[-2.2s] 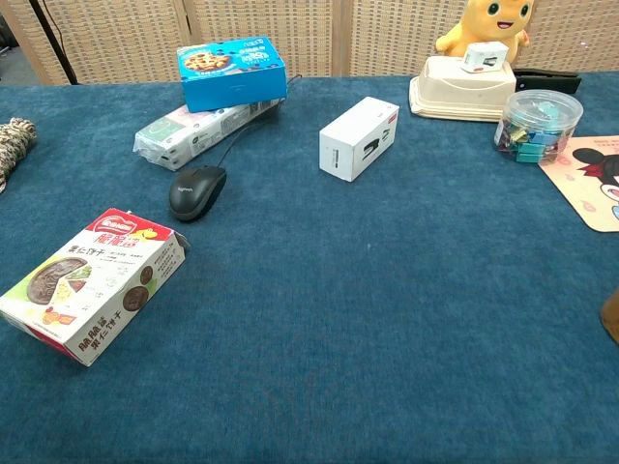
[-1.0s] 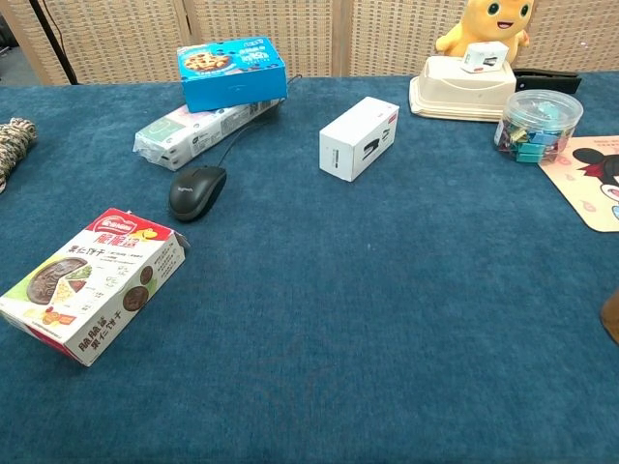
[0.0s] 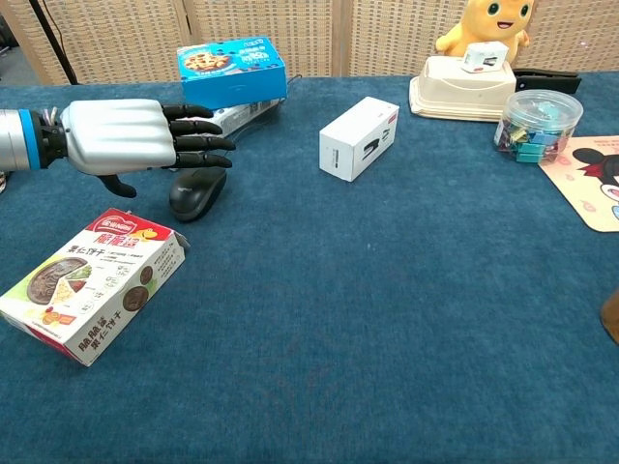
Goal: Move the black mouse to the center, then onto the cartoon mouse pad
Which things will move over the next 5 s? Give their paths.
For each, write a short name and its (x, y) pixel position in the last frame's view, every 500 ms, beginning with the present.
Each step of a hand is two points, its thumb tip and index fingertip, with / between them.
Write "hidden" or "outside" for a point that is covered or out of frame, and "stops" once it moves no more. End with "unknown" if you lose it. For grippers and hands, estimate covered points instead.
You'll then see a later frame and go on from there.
black wired mouse: (197, 192) (197, 192) (209, 187) (254, 173) (343, 180) (401, 222) (423, 232) (436, 232) (439, 237) stops
left robot hand: (133, 193)/(230, 164) (161, 200)/(258, 178) (184, 192)/(241, 182) (226, 180)/(284, 167) (309, 187)/(376, 171) (368, 228)/(437, 214) (395, 240)/(457, 223) (415, 233)/(493, 198) (383, 188)/(483, 118) (259, 130)/(332, 30) outside

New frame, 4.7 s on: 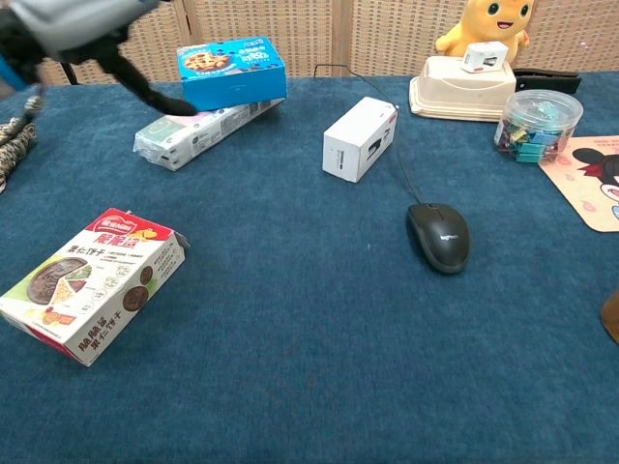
black wired mouse: (439, 237) (439, 237) (439, 237) (439, 237) (439, 237) (450, 233) (465, 227) (471, 224) (468, 213) (493, 142) (614, 48)
right robot hand: outside outside (554, 254)/(481, 139) (463, 260)/(399, 152) (394, 259)/(343, 156) (422, 252)/(379, 153) (455, 249)/(420, 150) (461, 249)/(438, 175) (453, 238)/(439, 184) (474, 165)/(469, 111) (596, 70)/(609, 18)

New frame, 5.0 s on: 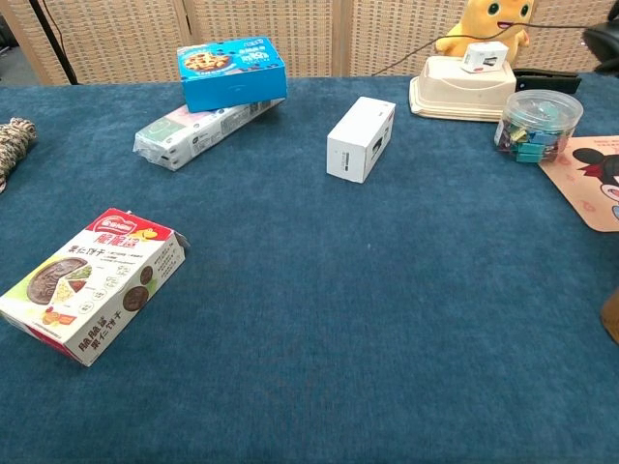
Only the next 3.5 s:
right robot hand: (596, 70)/(609, 18) outside outside outside outside (602, 181)/(617, 121) (590, 158)/(602, 57) outside

